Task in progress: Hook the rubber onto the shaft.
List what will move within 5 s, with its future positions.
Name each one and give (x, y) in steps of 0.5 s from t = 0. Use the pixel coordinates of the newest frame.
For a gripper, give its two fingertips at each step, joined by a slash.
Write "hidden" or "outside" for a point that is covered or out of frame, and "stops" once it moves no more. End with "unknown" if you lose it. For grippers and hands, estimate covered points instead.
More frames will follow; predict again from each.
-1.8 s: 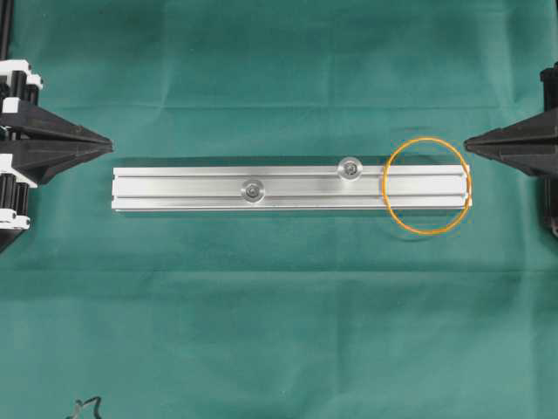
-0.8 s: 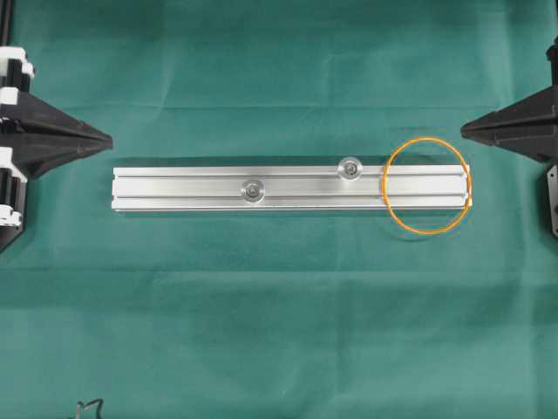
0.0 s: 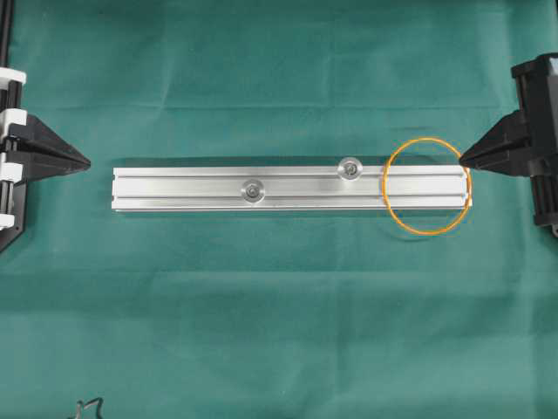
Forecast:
right gripper: (459, 159)/(459, 163) (472, 161)/(472, 165) (476, 147)/(481, 181) (478, 139)/(486, 191) (479, 137)/(488, 193) (477, 147)/(487, 202) (470, 161)/(482, 216) (453, 174)/(467, 227) (437, 193)/(452, 244) (426, 207)/(439, 255) (426, 222)/(434, 250)

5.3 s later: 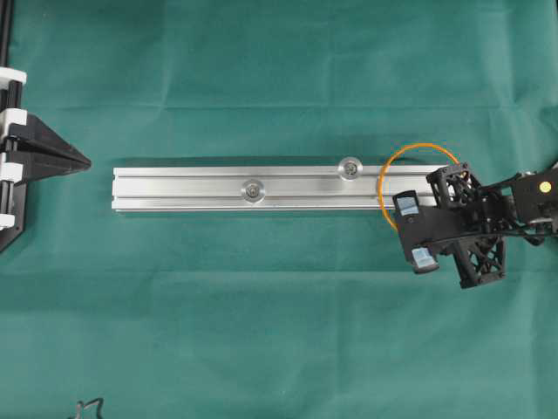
orange rubber ring: (422, 191) (420, 193) (422, 187) (422, 176) (418, 167) (383, 165) (357, 162) (355, 160) (353, 168) (348, 181) (347, 186)
right gripper: (430, 234)/(432, 240) (431, 235)/(433, 239) (437, 229)/(438, 233) (437, 220)/(439, 224) (434, 213)/(436, 217) (397, 211)/(398, 215) (369, 209)/(371, 213) (367, 206)/(368, 211) (364, 214)/(366, 218) (359, 224)/(361, 229) (359, 229)/(361, 233)

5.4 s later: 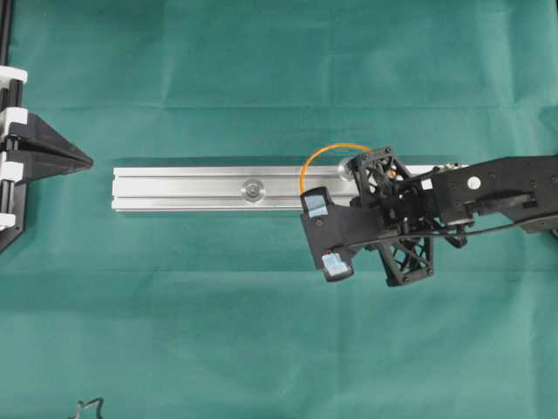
orange rubber ring: (346, 189) (344, 197) (345, 202) (353, 207) (355, 209) (353, 209) (353, 208) (353, 208) (349, 206) (337, 203) (328, 198)
right gripper: (359, 232)/(361, 237) (358, 240)/(360, 244) (361, 246)/(363, 251) (362, 256)/(364, 260) (363, 259)/(364, 264) (360, 259)/(361, 263) (360, 258)/(359, 262) (362, 257)/(360, 260) (352, 253)/(349, 257) (326, 247)/(323, 250) (300, 235)/(296, 239)

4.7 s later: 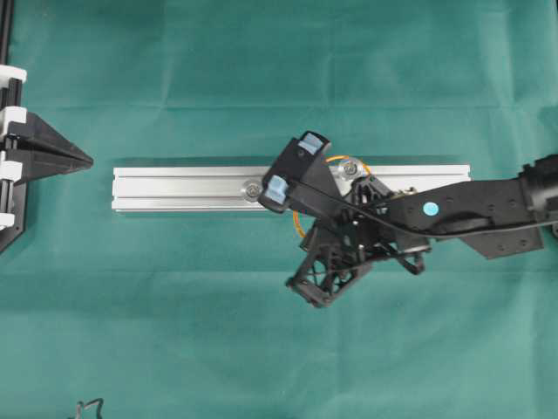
orange rubber ring: (333, 202) (324, 197) (315, 194) (307, 189) (299, 184) (295, 182) (294, 181) (293, 180) stops
right gripper: (316, 244)/(314, 248) (292, 232)/(289, 235) (271, 222)/(268, 224) (255, 214)/(252, 216) (241, 202)/(238, 204) (239, 199)/(235, 202) (237, 196)/(234, 198) (235, 194)/(231, 197) (232, 193)/(229, 196) stops

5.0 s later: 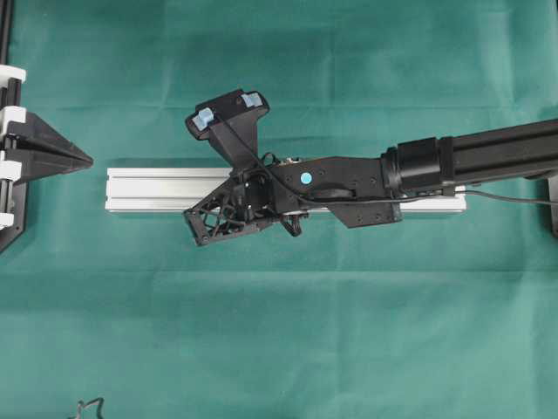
right gripper: (228, 196)/(225, 198) (227, 194)/(224, 197) (227, 193)/(223, 196) (227, 193)/(223, 196) (227, 195)/(224, 198) (228, 198)/(225, 201) (230, 201)/(227, 204) (233, 204)/(229, 207) (245, 211)/(242, 214) (260, 212)/(257, 215) (270, 212)/(267, 215)

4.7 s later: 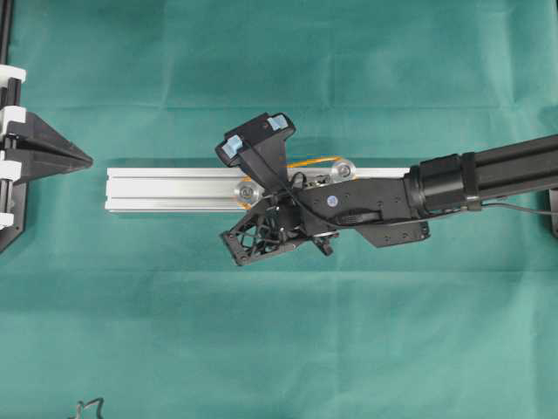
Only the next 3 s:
right gripper: (266, 213)/(262, 216) (273, 212)/(270, 215) (281, 211)/(277, 214) (285, 210)/(281, 213) (284, 210)/(279, 213) (290, 207)/(274, 216) (297, 200)/(267, 218)

